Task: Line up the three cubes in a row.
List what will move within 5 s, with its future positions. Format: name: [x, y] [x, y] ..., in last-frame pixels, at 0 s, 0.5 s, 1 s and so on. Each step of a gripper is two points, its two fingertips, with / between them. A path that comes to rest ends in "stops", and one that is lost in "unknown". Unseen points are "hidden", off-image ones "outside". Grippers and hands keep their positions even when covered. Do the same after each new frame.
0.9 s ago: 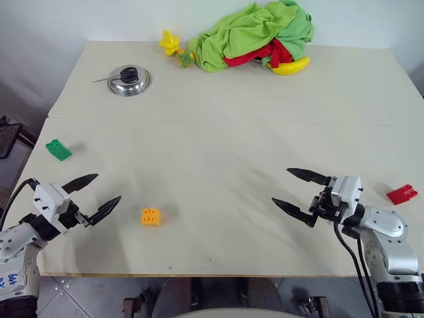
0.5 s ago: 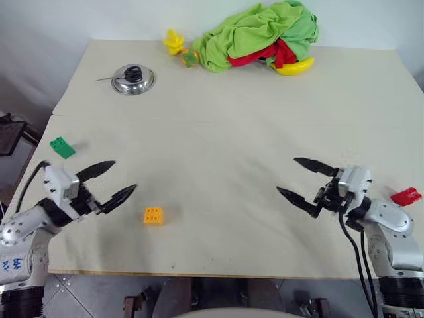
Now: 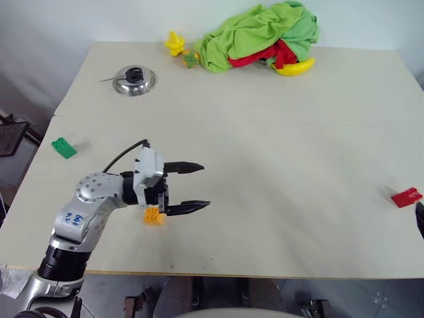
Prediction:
red cube: [406, 197] [404, 194] [405, 194] [405, 194] [351, 174] [299, 169] [285, 172] [272, 176] stops
left gripper: [204, 168]/[211, 203] [212, 171]/[218, 206] [212, 173]/[218, 208] [208, 171]/[215, 206] [203, 168]/[210, 202] [175, 168]/[187, 198] [134, 170]/[153, 194] [93, 172]/[119, 189] [11, 190]/[55, 185] [32, 166]/[72, 161] [47, 150]/[81, 143]
right gripper: [423, 193]/[418, 202] [423, 186]/[419, 202] [423, 184]/[404, 200] [411, 185]/[396, 195] [352, 164]/[344, 179] [299, 158]/[296, 180] [287, 160]/[287, 190] [276, 163]/[277, 200] [285, 159]/[277, 194] [281, 160]/[272, 195] [274, 162]/[268, 196]

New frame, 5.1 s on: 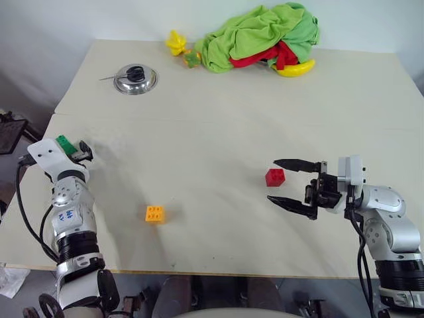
green cube: [66, 146] [84, 134] [166, 109] [240, 160] [244, 173] [241, 176] stops
orange cube: [155, 215] [157, 213] [157, 214] [155, 214] [156, 213] [156, 214] [155, 215] [155, 214] [155, 214] [163, 207] [199, 173]
left gripper: [48, 147]/[82, 140] [74, 136]/[89, 133] [159, 106]/[171, 118] [237, 154]/[240, 167] [242, 167]/[244, 180] [233, 162]/[235, 183] [193, 133]/[195, 164] [144, 175]/[152, 204] [138, 196]/[145, 225] [168, 197]/[169, 214] [204, 163]/[205, 178]
right gripper: [273, 162]/[267, 196] [277, 167]/[270, 200] [308, 178]/[296, 211] [331, 191]/[313, 222] [341, 198]/[321, 228] [333, 196]/[317, 226] [305, 181]/[295, 216] [286, 180]/[283, 220] [282, 190]/[283, 233] [306, 201]/[302, 240] [317, 198]/[308, 233]

